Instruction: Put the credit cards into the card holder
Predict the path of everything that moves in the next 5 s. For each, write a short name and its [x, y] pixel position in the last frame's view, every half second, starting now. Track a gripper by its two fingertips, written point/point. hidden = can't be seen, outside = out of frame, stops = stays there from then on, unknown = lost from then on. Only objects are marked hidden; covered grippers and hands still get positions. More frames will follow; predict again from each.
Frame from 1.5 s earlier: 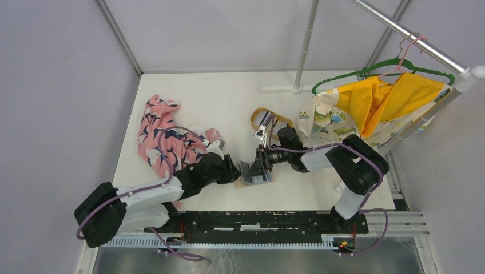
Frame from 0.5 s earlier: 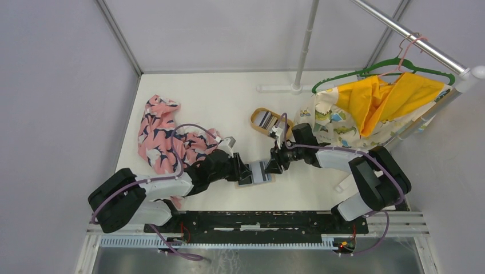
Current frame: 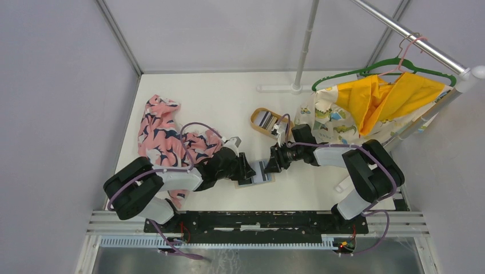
robot's left gripper: [250, 173]/[255, 173] [252, 172]/[257, 172] [254, 172]/[259, 172] [254, 172]/[260, 171] [254, 171]/[262, 171] [254, 171]/[264, 171] [249, 172]/[262, 172] [245, 170]/[259, 170] [243, 169]/[248, 170] stops
robot's right gripper: [264, 171]/[267, 168] [263, 168]/[267, 167] [262, 168]/[267, 167] [263, 166]/[268, 166] [262, 166]/[267, 167] [261, 165]/[264, 167] [256, 167]/[258, 168] [254, 163]/[257, 161] [264, 158]/[265, 157] [262, 165]/[262, 165] [261, 164]/[261, 164]

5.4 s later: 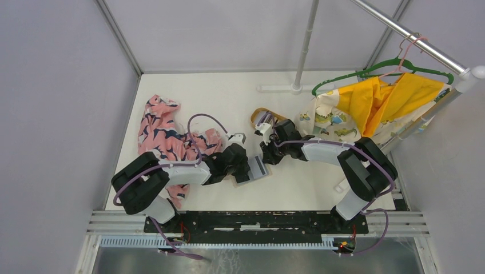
tan card holder with blue sleeves: [251, 170] [253, 171] [251, 173] [251, 173] [251, 173] [252, 173] [248, 175] [244, 177] [237, 179] stops
robot's left gripper: [249, 168]/[250, 168] [252, 168]/[253, 168] [247, 169]/[252, 169] [246, 171]/[248, 171] [249, 171]/[250, 171] [250, 171]/[251, 171] [242, 172]/[249, 173] [236, 172]/[248, 171] [233, 171]/[246, 169] [221, 171]/[226, 170] [217, 174]/[220, 174]
robot's right gripper: [263, 161]/[263, 161] [264, 159]/[265, 158] [259, 163]/[260, 161] [259, 166]/[262, 163] [259, 167]/[262, 163] [255, 169]/[258, 167] [254, 172]/[255, 169] [249, 175]/[251, 173] [246, 179]/[248, 176] [242, 176]/[243, 174] [231, 177]/[232, 174]

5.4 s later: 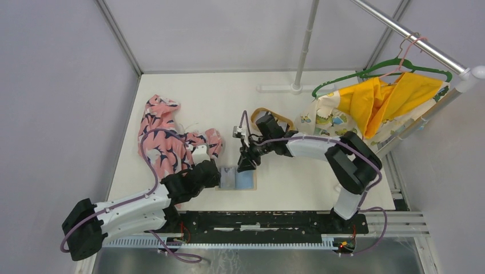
oval wooden tray of cards: [272, 124] [272, 124] [272, 124] [272, 124] [272, 124] [272, 124] [272, 124] [272, 124] [272, 129] [271, 143] [272, 147]
black credit card: hidden hidden [270, 123] [270, 123] [270, 123] hidden hidden hidden hidden hidden [269, 147]
robot's left gripper: [214, 174]/[219, 174] [227, 171]/[234, 171] [240, 168]/[241, 168] [234, 165]/[236, 165] [226, 148]/[242, 149] [226, 134]/[243, 137] [234, 136]/[248, 140] [229, 138]/[242, 142] [224, 147]/[237, 150] [225, 150]/[238, 153] [225, 153]/[238, 156]
robot's right gripper: [238, 170]/[238, 164] [266, 193]/[259, 181] [258, 192]/[256, 190] [249, 186]/[248, 183] [258, 169]/[256, 161] [250, 126]/[250, 114] [264, 128]/[270, 119] [264, 131]/[272, 121] [265, 139]/[269, 132] [270, 151]/[271, 150] [275, 155]/[278, 137]

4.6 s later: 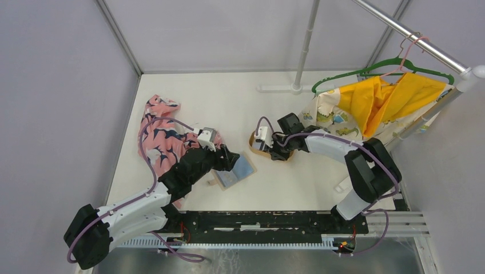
oval wooden tray of cards: [271, 146] [272, 148] [272, 148] [272, 148] [272, 148] [272, 148] [273, 148] [273, 148] [274, 149] [277, 150] [280, 153]
robot's left gripper: [225, 151]/[238, 154] [226, 153]/[237, 155] [229, 152]/[233, 153] [237, 160]/[240, 160] [237, 159]/[244, 160] [237, 144]/[248, 145] [248, 143]/[255, 144] [250, 146]/[255, 146] [252, 147]/[255, 147] [255, 147]/[258, 147] [257, 147]/[259, 148]
robot's right gripper: [272, 158]/[273, 156] [273, 153]/[277, 131] [270, 160]/[278, 145] [265, 152]/[276, 141] [265, 150]/[278, 147] [264, 146]/[276, 147] [264, 142]/[275, 146] [267, 141]/[279, 146] [266, 141]/[278, 146] [264, 142]/[273, 148] [264, 140]/[272, 145]

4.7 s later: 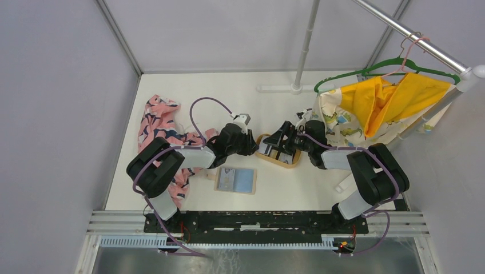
oval wooden tray of cards: [278, 151] [281, 154] [285, 158] [285, 158] [286, 158] [285, 158] [284, 157] [284, 156] [281, 152] stops
robot's right gripper: [264, 140]/[272, 146] [265, 139]/[272, 144] [266, 141]/[275, 145] [266, 142]/[275, 146] [267, 142]/[276, 146] [271, 143]/[279, 146] [275, 145]/[279, 146] [271, 145]/[276, 146] [271, 146]/[273, 147] [262, 144]/[265, 144] [265, 145]/[268, 145]

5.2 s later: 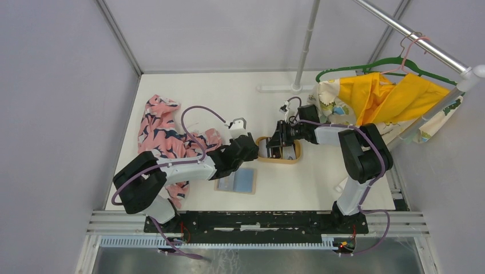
black credit card: [274, 150] [274, 150] [274, 150] [274, 149] [274, 147] [274, 145] [274, 142] [268, 144] [262, 146] [257, 147] [252, 148]
robot's left gripper: [254, 148]/[258, 147] [254, 148]/[258, 148] [255, 149]/[259, 149] [255, 150]/[259, 150] [255, 150]/[261, 150] [245, 147]/[257, 147] [249, 145]/[259, 148] [255, 148]/[263, 150] [264, 144]/[264, 144] [255, 146]/[255, 146] [256, 147]/[256, 147]
robot's right gripper: [267, 146]/[269, 146] [270, 145]/[272, 146] [272, 145]/[273, 145] [272, 145]/[272, 145] [282, 141]/[282, 141] [281, 139]/[281, 139] [280, 138]/[280, 138] [274, 139]/[274, 139] [269, 141]/[269, 141] [268, 150]/[269, 143] [261, 163]/[260, 152]

